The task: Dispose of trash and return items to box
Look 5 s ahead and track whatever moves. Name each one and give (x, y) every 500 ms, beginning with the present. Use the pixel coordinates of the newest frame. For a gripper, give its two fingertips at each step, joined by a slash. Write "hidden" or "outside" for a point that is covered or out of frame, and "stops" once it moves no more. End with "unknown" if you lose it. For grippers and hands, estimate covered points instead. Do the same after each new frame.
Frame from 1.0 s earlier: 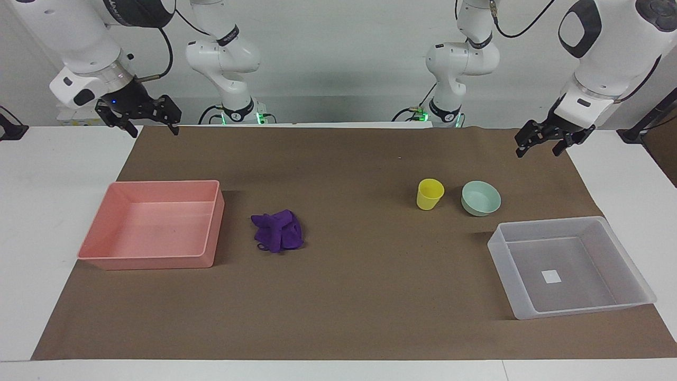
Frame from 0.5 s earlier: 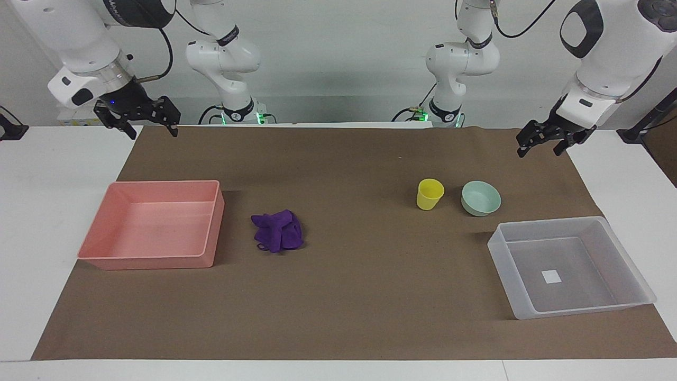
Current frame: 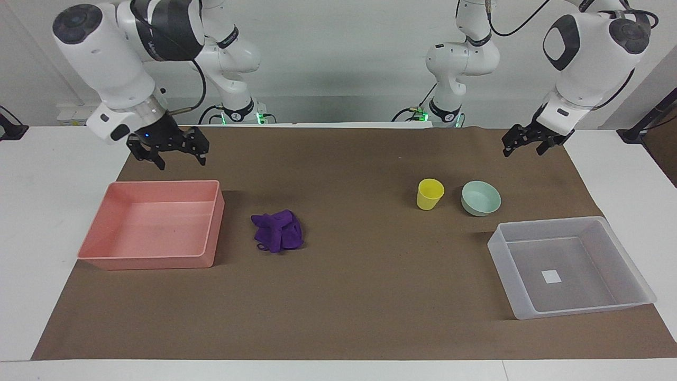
purple cloth: (277, 231) (277, 231) (278, 232) (277, 232) (274, 231) (256, 210) (200, 193) (160, 199) (170, 215) (180, 224) (180, 224)
pale green bowl: (480, 198) (480, 198) (480, 198) (479, 196) (475, 190) (507, 191) (543, 237) (540, 264) stops
robot's left gripper: (507, 154)/(538, 152) (481, 166)/(508, 163) (472, 182)/(497, 179) (477, 190)/(490, 189) (488, 190)/(489, 190) (523, 183)/(525, 182) (567, 234)/(568, 234) (554, 257)/(557, 256) (559, 247)/(581, 239) (492, 195)/(519, 190) (440, 192)/(465, 186)
robot's right gripper: (166, 167)/(203, 163) (240, 212)/(274, 206) (270, 235)/(300, 227) (273, 235)/(298, 229) (279, 228)/(282, 228) (256, 208)/(259, 207) (200, 187)/(203, 186) (156, 199)/(158, 199) (165, 213)/(169, 213) (151, 204)/(178, 205) (148, 173)/(184, 172)

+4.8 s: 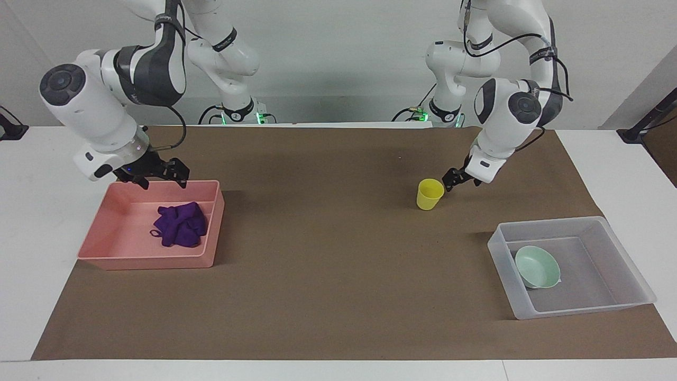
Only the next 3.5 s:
yellow cup: (429, 194) (429, 194) (435, 196) (473, 201) (513, 227) (542, 250) (538, 257) (538, 256)
robot's left gripper: (452, 190)/(478, 185) (435, 193)/(452, 189) (444, 194)/(445, 194) (504, 204)/(505, 203) (557, 233)/(557, 232) (550, 242)/(551, 241) (540, 249)/(551, 238) (537, 191)/(563, 180)
robot's right gripper: (148, 188)/(183, 188) (143, 161)/(181, 159) (140, 146)/(179, 145) (143, 146)/(182, 144) (151, 145)/(190, 144) (156, 144)/(195, 144) (160, 144)/(198, 143) (165, 147)/(202, 146)

